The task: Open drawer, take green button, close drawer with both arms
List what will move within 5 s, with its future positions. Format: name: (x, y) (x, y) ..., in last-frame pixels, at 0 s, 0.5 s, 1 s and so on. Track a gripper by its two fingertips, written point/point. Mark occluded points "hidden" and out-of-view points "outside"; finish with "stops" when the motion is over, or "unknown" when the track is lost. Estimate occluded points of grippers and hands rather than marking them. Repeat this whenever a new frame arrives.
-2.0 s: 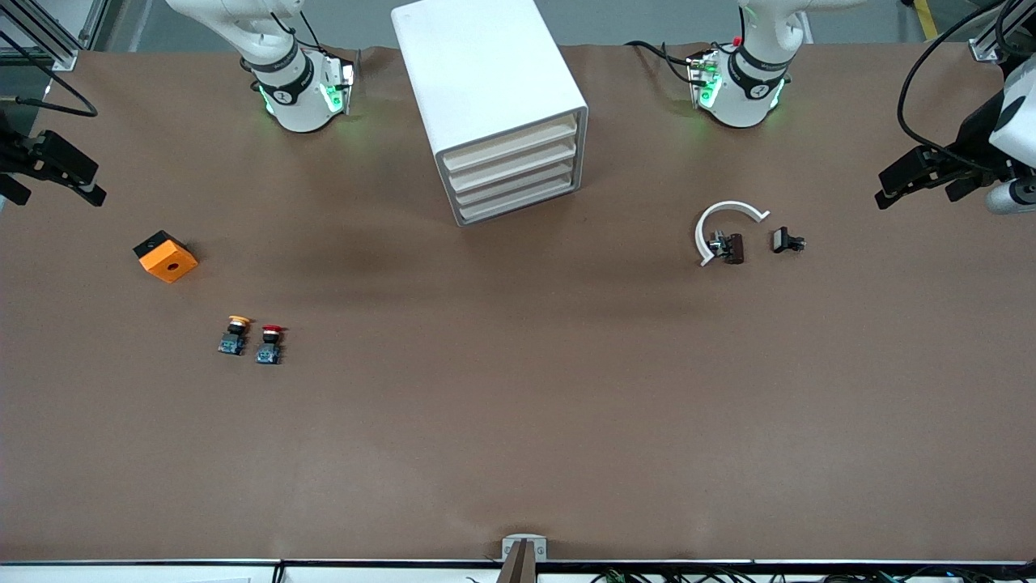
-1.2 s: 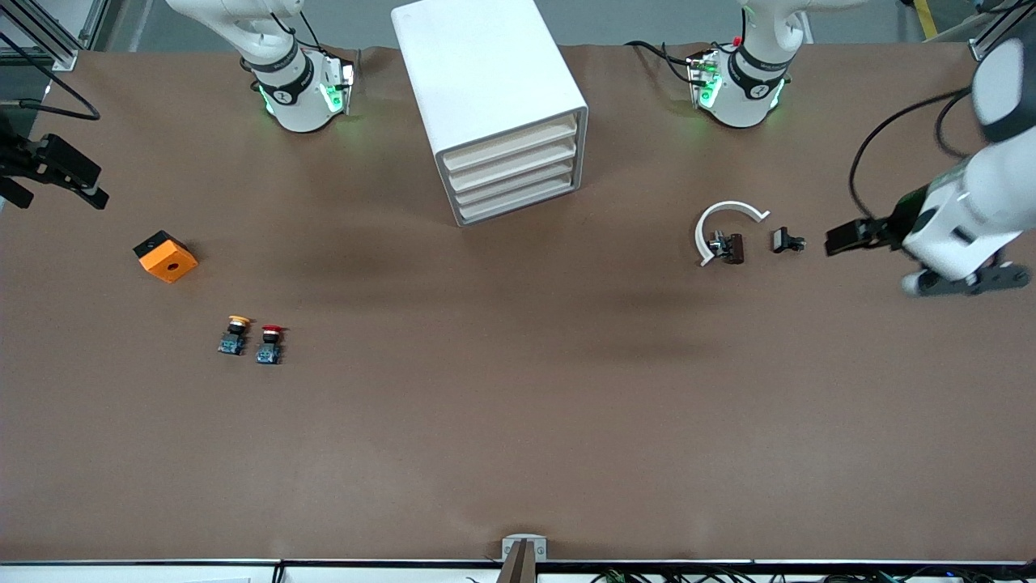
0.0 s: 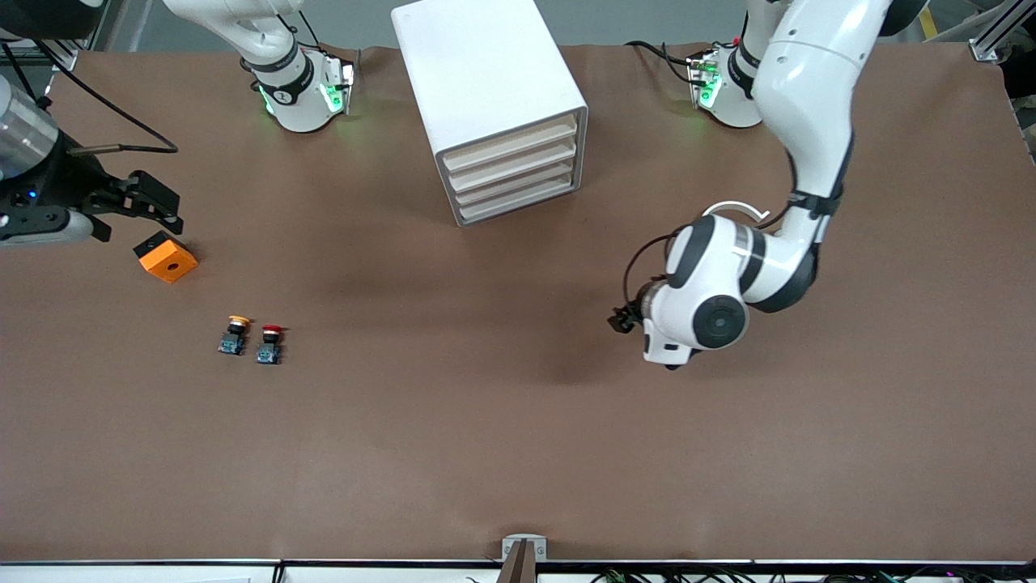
white drawer: (505, 160) (505, 160) (505, 160) (505, 160) (505, 160) (505, 160) (510, 169) (518, 184) (525, 199) (528, 209) (528, 209)
green push button: hidden hidden hidden hidden hidden hidden hidden (526, 204) (531, 213) (534, 223) (534, 223)
robot's left gripper: (618, 311)/(652, 282) (568, 286)/(578, 245) (526, 249)/(526, 211) (525, 212)/(522, 184) (520, 195)/(519, 181) (521, 191)/(520, 177) (517, 178)/(517, 173) (531, 206)/(531, 202) (544, 236)/(544, 231) (555, 260)/(555, 245) (583, 300)/(582, 263)
robot's right gripper: (111, 235)/(178, 229) (132, 241)/(198, 232) (186, 229)/(250, 227) (259, 212)/(319, 220) (324, 194)/(380, 209) (342, 194)/(394, 213) (382, 187)/(431, 212) (422, 189)/(468, 217) (472, 193)/(510, 226) (494, 210)/(526, 245) (499, 223)/(528, 256)

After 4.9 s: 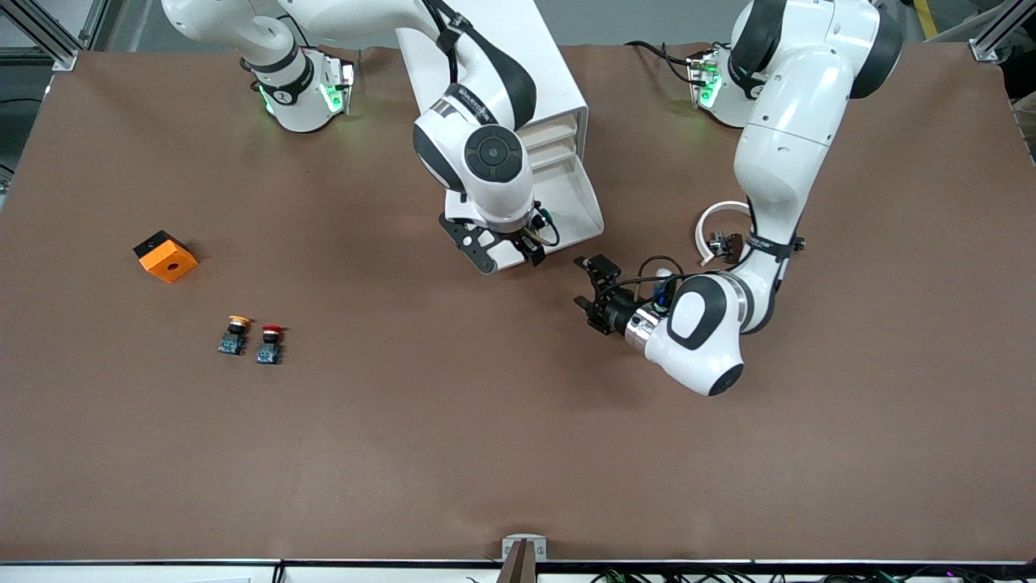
green push button: (534, 223) hidden hidden hidden hidden hidden (395, 238) (342, 267) (293, 307) (295, 329) (302, 342)
robot's left gripper: (576, 296)/(576, 260) (621, 317)/(622, 272) (693, 338)/(713, 289) (730, 324)/(770, 286) (747, 320)/(790, 288) (739, 318)/(783, 288) (734, 318)/(777, 289) (714, 318)/(757, 291) (665, 310)/(710, 291) (601, 303)/(644, 293) (563, 285)/(605, 279)
robot's right gripper: (498, 222)/(528, 255) (507, 212)/(537, 243) (502, 218)/(530, 250) (505, 223)/(527, 247) (512, 229)/(524, 242) (505, 230)/(517, 244) (409, 241)/(427, 254) (308, 286)/(329, 292) (274, 330)/(294, 333) (281, 351)/(301, 352) (290, 364)/(309, 364)

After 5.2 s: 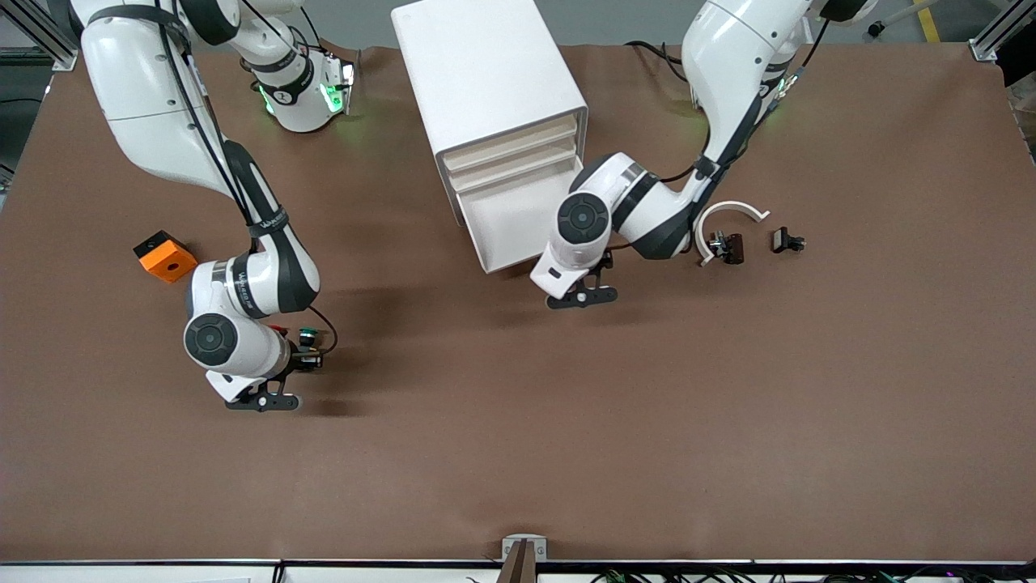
white drawer: (528, 209) (519, 190) (505, 160) stops
robot's left gripper: (548, 274)/(590, 268) (521, 242)/(562, 233) (508, 208)/(547, 198) (503, 200)/(540, 189) (542, 282)/(581, 267) (634, 335)/(673, 312) (697, 356)/(737, 327) (779, 329)/(824, 300) (826, 286)/(879, 262) (844, 252)/(902, 233) (889, 200)/(954, 191)
robot's right gripper: (290, 365)/(309, 365) (272, 367)/(312, 369) (232, 347)/(283, 349) (177, 293)/(234, 297) (102, 242)/(165, 243) (73, 211)/(135, 209) (63, 187)/(129, 184) (24, 169)/(95, 168) (23, 171)/(94, 169) (14, 171)/(85, 170) (14, 171)/(85, 171)

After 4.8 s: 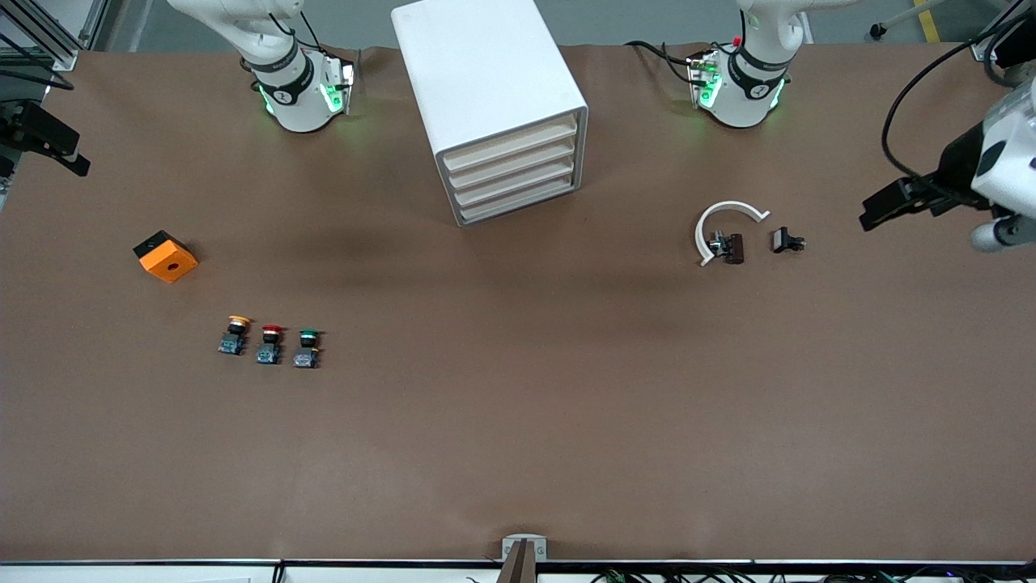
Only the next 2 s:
robot's left gripper: (866, 224)/(929, 210) (875, 182)/(941, 176) (874, 173)/(941, 169) (881, 176)/(947, 172) (884, 176)/(952, 172)
robot's right gripper: (13, 171)/(85, 170) (11, 175)/(83, 174) (15, 181)/(85, 181) (39, 185)/(106, 184) (46, 184)/(113, 182)

